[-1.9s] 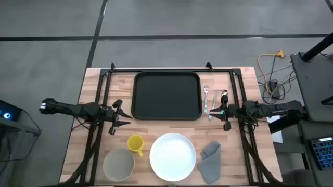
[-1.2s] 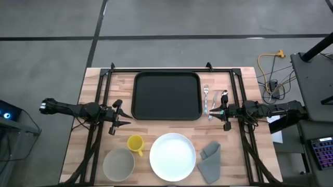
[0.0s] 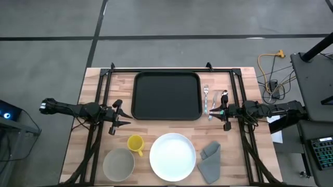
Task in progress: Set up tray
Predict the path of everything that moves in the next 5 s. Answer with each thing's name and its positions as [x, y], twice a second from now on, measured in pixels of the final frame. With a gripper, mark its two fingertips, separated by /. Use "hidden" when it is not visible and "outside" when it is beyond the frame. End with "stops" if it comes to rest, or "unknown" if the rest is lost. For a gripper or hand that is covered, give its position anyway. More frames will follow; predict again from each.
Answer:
robot's left gripper: [132, 118]/[131, 122] [132, 118]/[131, 122] [132, 118]/[131, 122] [132, 118]/[131, 122] [132, 118]/[131, 122] [132, 118]/[131, 122] [132, 118]/[131, 122] [132, 118]/[131, 122] [132, 119]/[131, 123] [127, 120]/[125, 124] [125, 114]/[123, 118]

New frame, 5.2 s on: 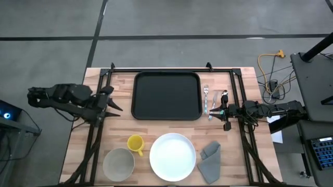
yellow mug: [136, 144] [136, 144] [136, 144] [136, 144] [136, 144] [136, 145] [138, 146] [142, 143] stops
robot's left gripper: [126, 111]/[125, 115] [131, 115]/[130, 119] [131, 120]/[130, 124] [131, 131]/[130, 135] [133, 135]/[133, 139] [136, 136]/[135, 140] [134, 137]/[134, 140] [135, 138]/[135, 138] [139, 129]/[139, 129] [141, 123]/[141, 123] [141, 124]/[141, 124]

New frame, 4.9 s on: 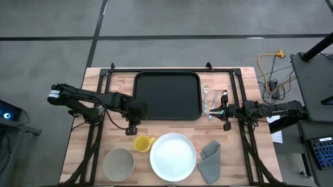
robot's left gripper: [141, 123]/[141, 123] [139, 131]/[139, 131] [139, 128]/[138, 134] [140, 129]/[139, 135] [141, 134]/[139, 140] [141, 134]/[139, 141] [143, 136]/[141, 143] [143, 135]/[142, 141] [141, 135]/[140, 139] [141, 137]/[141, 137] [142, 135]/[142, 135]

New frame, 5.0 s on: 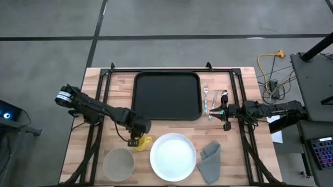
yellow mug: [140, 142] [142, 135] [145, 128] [144, 120] [144, 112] [143, 98] [144, 95] [142, 90] [143, 85] [143, 80] [143, 76]
robot's left gripper: [142, 135]/[142, 135] [146, 132]/[146, 132] [146, 121]/[146, 121] [146, 112]/[146, 112] [144, 103]/[144, 103] [142, 90]/[142, 90] [142, 87]/[142, 87] [140, 83]/[140, 83] [140, 78]/[140, 78] [144, 71]/[144, 71] [140, 70]/[140, 70]

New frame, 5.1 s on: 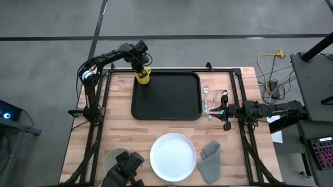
robot's left gripper: [140, 70]/[140, 70] [140, 71]/[140, 71] [138, 70]/[139, 72] [137, 68]/[139, 72] [138, 67]/[140, 70] [148, 76]/[149, 80] [157, 97]/[157, 102] [158, 118]/[156, 123] [158, 132]/[156, 137] [159, 152]/[156, 156] [160, 161]/[157, 165]

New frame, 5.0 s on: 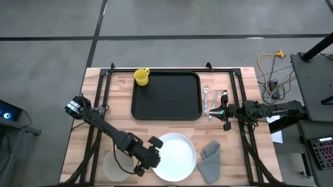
white plate: [173, 157] [173, 157] [173, 157] [173, 157] [173, 157] [172, 155] [171, 151] [170, 147] [167, 137] [163, 126] [152, 112]
robot's left gripper: [160, 161]/[157, 165] [163, 171]/[160, 176] [162, 175]/[160, 180] [160, 174]/[158, 178] [159, 171]/[157, 176] [160, 172]/[160, 172] [162, 172]/[162, 172] [162, 167]/[162, 167] [161, 161]/[161, 161] [160, 148]/[160, 148] [154, 133]/[154, 133]

